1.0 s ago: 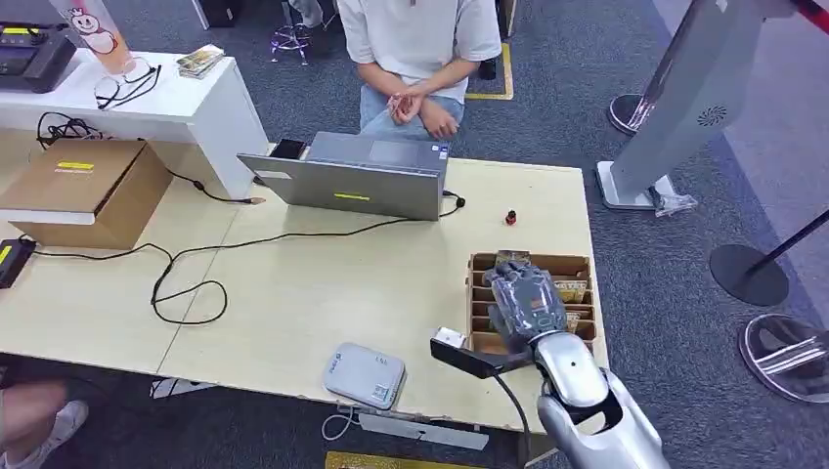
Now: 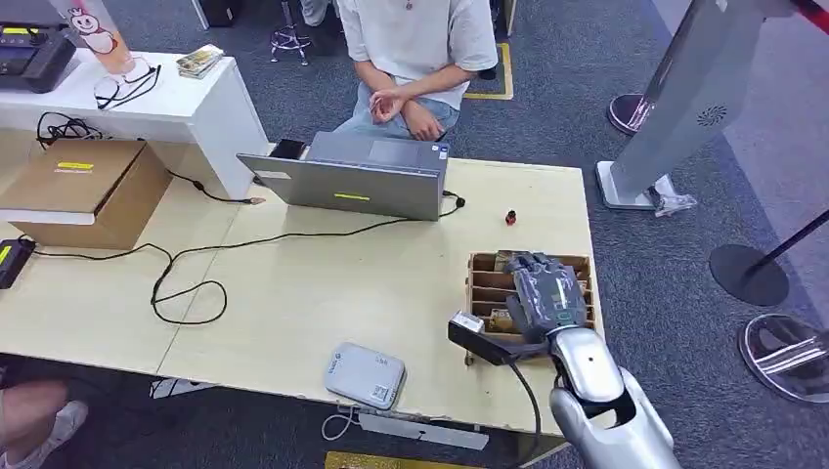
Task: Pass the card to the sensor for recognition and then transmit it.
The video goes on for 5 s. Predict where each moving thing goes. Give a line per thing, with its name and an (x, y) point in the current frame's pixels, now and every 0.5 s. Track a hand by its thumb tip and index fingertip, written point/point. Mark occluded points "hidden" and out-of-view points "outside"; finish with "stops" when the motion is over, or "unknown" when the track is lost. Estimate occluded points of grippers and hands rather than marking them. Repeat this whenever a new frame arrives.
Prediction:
small tan printed card: (504, 290) (504, 290) (504, 290) (504, 290) (504, 290) (504, 289) (504, 286) (506, 278) (506, 269) (506, 262) (504, 255)
robot hand: (513, 297)/(506, 262) (516, 297)/(512, 270) (517, 295)/(516, 278) (517, 294)/(517, 281) (517, 293)/(516, 282) (517, 291)/(516, 281) (517, 288)/(516, 278) (518, 280)/(517, 271) (521, 272)/(518, 263) (522, 266)/(519, 257) (521, 259)/(517, 251)
human hand on the left: (416, 133)/(426, 141) (415, 133)/(425, 141) (416, 133)/(425, 141) (414, 133)/(425, 141) (414, 133)/(425, 141) (414, 133)/(425, 141) (411, 132)/(420, 140) (399, 132)/(402, 140) (389, 135)/(382, 145) (387, 135)/(378, 145) (387, 132)/(381, 139)
human hand on the right: (376, 96)/(373, 114) (375, 96)/(373, 114) (377, 99)/(376, 116) (376, 101)/(375, 116) (373, 105)/(370, 113) (374, 102)/(368, 110) (375, 97)/(367, 101) (381, 83)/(371, 88) (393, 78)/(384, 85) (409, 84)/(399, 92) (459, 76)/(435, 85)

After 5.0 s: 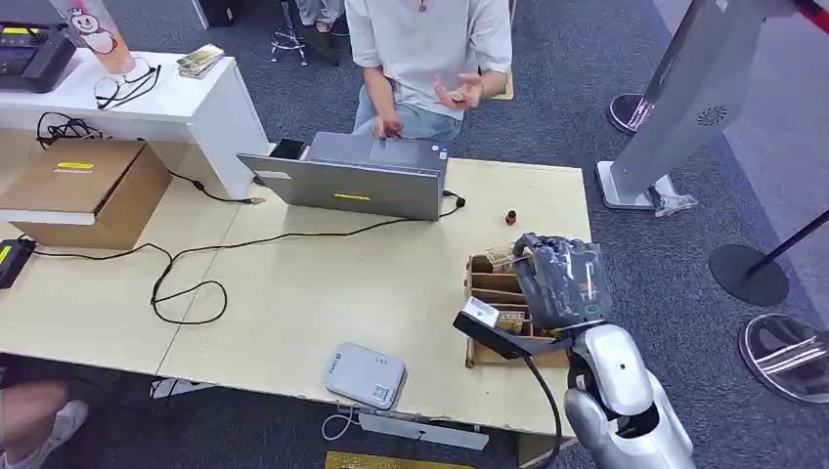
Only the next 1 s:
small tan printed card: (504, 255) (499, 246) (499, 238)
human hand on the right: (459, 76)/(435, 85) (507, 134)/(456, 127) (508, 157)/(450, 151)

